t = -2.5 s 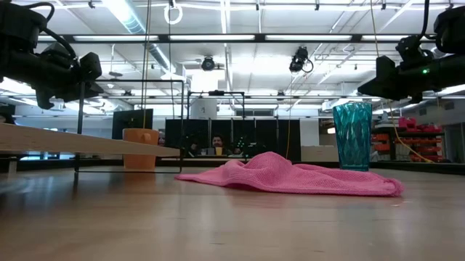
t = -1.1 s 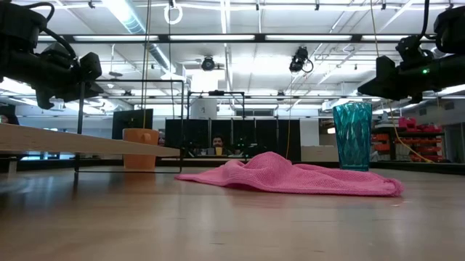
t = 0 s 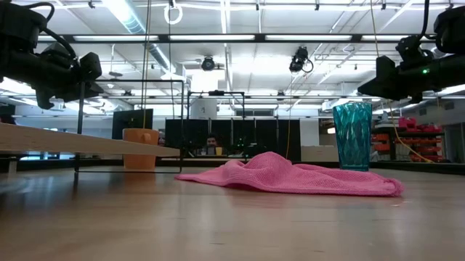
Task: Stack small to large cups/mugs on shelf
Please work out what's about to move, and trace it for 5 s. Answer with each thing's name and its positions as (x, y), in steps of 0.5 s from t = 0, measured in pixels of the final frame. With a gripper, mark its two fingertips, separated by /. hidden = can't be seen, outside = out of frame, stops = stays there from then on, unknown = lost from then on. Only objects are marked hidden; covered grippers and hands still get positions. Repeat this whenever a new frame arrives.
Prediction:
robot's left gripper: (97, 94)/(102, 92) (95, 102)/(100, 100) (95, 102)/(100, 100) (95, 103)/(100, 99) (97, 29)/(98, 26) (99, 17)/(99, 14) (121, 23)/(122, 22) (132, 41)/(133, 39) (138, 61)/(142, 59) (135, 88)/(140, 86) (132, 115)/(139, 113)
robot's right gripper: (358, 91)/(362, 93) (358, 91)/(362, 93) (358, 91)/(362, 93) (358, 77)/(362, 80) (377, 14)/(379, 20) (363, 9)/(366, 15) (345, 16)/(348, 22) (357, 17)/(361, 22) (355, 37)/(360, 40) (352, 45)/(357, 49) (360, 51)/(366, 54)

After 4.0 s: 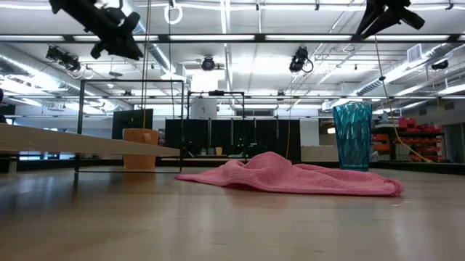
orange mug: (141, 149) (141, 149) (141, 149) (141, 149) (141, 149) (141, 149) (141, 149) (141, 149) (141, 149) (140, 148) (157, 135)
robot's left gripper: (138, 61)/(142, 59) (135, 88)/(140, 86) (132, 115)/(139, 113) (121, 119)/(128, 118) (119, 118)/(123, 117) (123, 127)/(130, 125) (123, 130)/(132, 129) (122, 131)/(132, 130) (122, 137)/(129, 137) (125, 137)/(127, 137) (146, 128)/(147, 127)
robot's right gripper: (355, 37)/(360, 40) (352, 45)/(357, 49) (360, 51)/(366, 54) (360, 52)/(365, 55) (359, 52)/(365, 55) (358, 47)/(363, 51) stops

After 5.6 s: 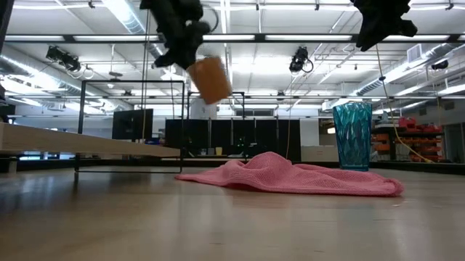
orange mug: (209, 80) (235, 41) (209, 78) (202, 95) (199, 130) (203, 133) stops
robot's left gripper: (199, 72)/(199, 72) (220, 42)/(220, 42) (208, 74)/(208, 74) (206, 81)/(207, 81) (207, 113)/(208, 113) (229, 90)/(237, 79) (259, 32)/(268, 13) (226, 57)/(232, 48) (229, 63)/(233, 57) (243, 60)/(248, 53) (251, 58)/(258, 50)
robot's right gripper: (357, 48)/(362, 52) (357, 48)/(362, 52) (358, 45)/(362, 50) (359, 44)/(362, 48) (357, 45)/(361, 50) (360, 38)/(362, 44) (380, 25)/(383, 34) outside/(439, 6) outside (386, 36)/(392, 41) (373, 66)/(380, 68)

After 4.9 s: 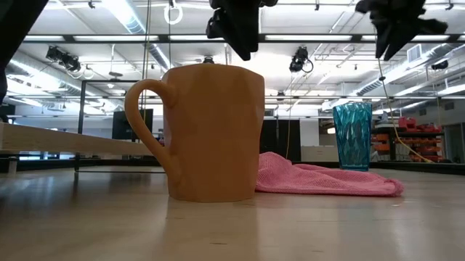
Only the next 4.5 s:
tall blue faceted cup: (353, 136) (353, 136) (353, 136) (347, 131) (341, 127) (335, 122) (308, 117) (282, 112) (266, 109) hidden
robot's left gripper: (250, 59)/(256, 51) (252, 58)/(258, 50) (252, 58)/(258, 50) (252, 58)/(258, 50) (252, 58)/(258, 50) (224, 35)/(227, 29) (209, 12)/(212, 7) (205, 18)/(209, 14) (199, 36)/(203, 33) (184, 47)/(188, 45)
robot's right gripper: (377, 60)/(385, 62) (366, 93)/(373, 93) (363, 106)/(370, 105) (368, 120)/(376, 119) (365, 120)/(366, 120) (345, 104)/(345, 104) (316, 53)/(316, 54) (285, 67)/(285, 67) (257, 89)/(257, 89) (245, 97)/(245, 97)

